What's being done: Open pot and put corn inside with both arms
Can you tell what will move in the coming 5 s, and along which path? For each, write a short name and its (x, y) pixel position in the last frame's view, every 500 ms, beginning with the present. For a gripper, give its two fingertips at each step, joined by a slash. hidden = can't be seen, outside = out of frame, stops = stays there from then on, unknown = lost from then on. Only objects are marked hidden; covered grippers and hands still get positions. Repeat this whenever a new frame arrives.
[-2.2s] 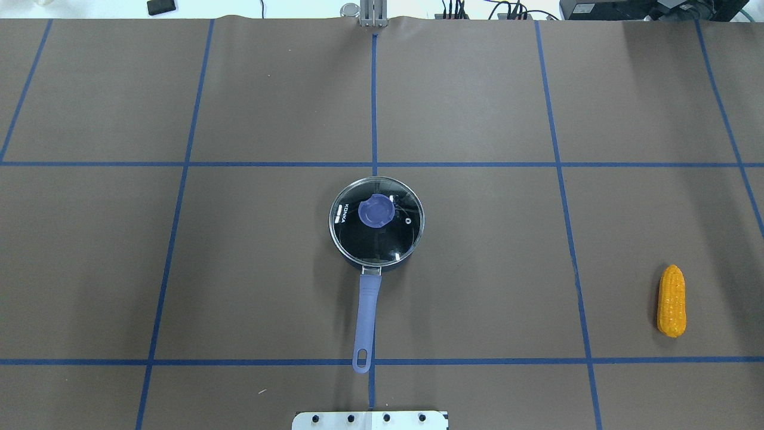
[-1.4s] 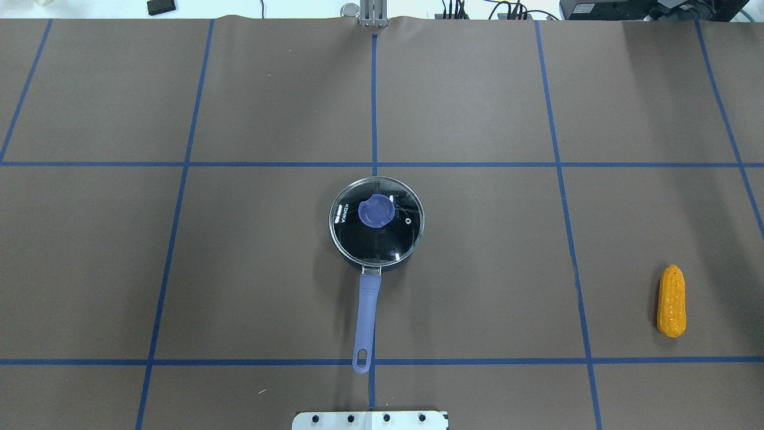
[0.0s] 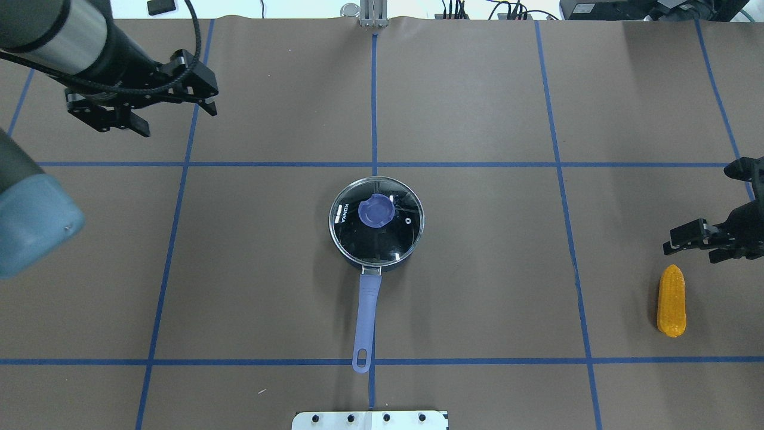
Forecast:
robot's left gripper: (149, 128)/(211, 109) (231, 140)/(289, 120) (268, 144)/(324, 125) (288, 145)/(340, 126) (324, 168)/(375, 153) (341, 183)/(390, 170) (343, 199)/(391, 190) (344, 201)/(392, 193) (344, 202)/(392, 194) stops
robot's right gripper: (665, 249)/(708, 257) (649, 274)/(692, 282) (650, 287)/(695, 294) (642, 297)/(687, 303) (642, 297)/(677, 302) (645, 289)/(675, 294) (655, 276)/(681, 282) (651, 279)/(686, 285) (646, 285)/(684, 290) (648, 286)/(668, 289) (651, 274)/(672, 278)

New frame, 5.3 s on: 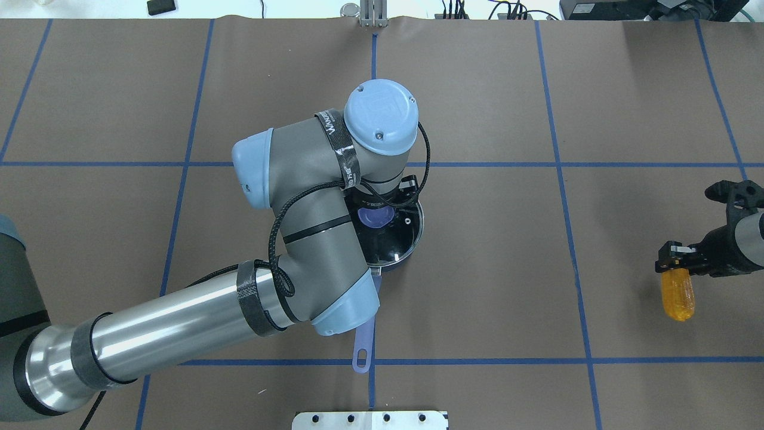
glass lid with blue knob: (376, 221) (376, 221) (376, 221) (381, 222) (363, 209) (276, 191) (185, 179) (135, 182) (97, 188) (81, 192) (81, 194)
yellow corn cob: (676, 287) (677, 285) (676, 284) (669, 270) (626, 229) (558, 202) (476, 208) (426, 210) (390, 209) (372, 218) (372, 230)
robot's left gripper: (344, 213)/(393, 207) (348, 215)/(395, 210) (353, 217)/(394, 212) (360, 219)/(394, 215) (345, 204)/(381, 201) (255, 183)/(291, 185) (160, 165)/(194, 173) (95, 177)/(125, 188) (58, 181)/(86, 194) stops
robot's right gripper: (656, 268)/(676, 272) (657, 267)/(678, 271) (657, 267)/(677, 271) (655, 261)/(675, 265) (610, 213)/(631, 219) (545, 181)/(568, 187) (467, 191)/(489, 200) (411, 187)/(432, 196) (376, 183)/(396, 192) (369, 198)/(388, 206) (369, 211)/(388, 219)

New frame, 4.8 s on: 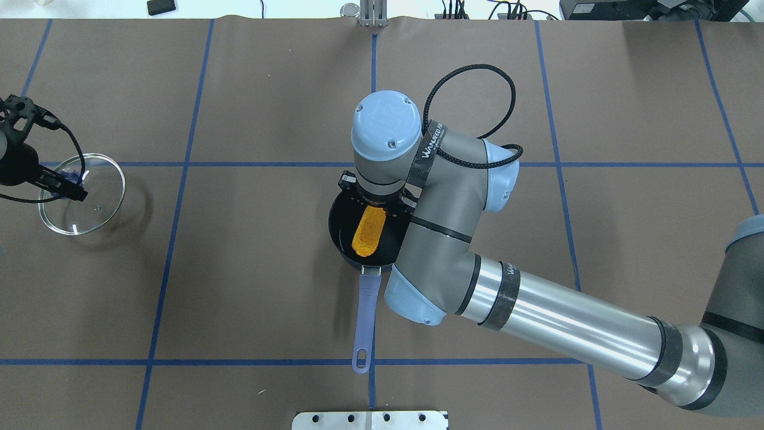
robot's left gripper: (57, 183)/(83, 196) (56, 184)/(83, 197) (52, 178)/(89, 196) (23, 158)/(60, 173) outside outside outside outside outside outside outside
robot's right gripper: (368, 208)/(387, 215) (369, 210)/(390, 218) (362, 188)/(406, 203) (431, 116)/(479, 127) (560, 59)/(609, 60) (690, 46)/(740, 45) outside outside outside outside outside

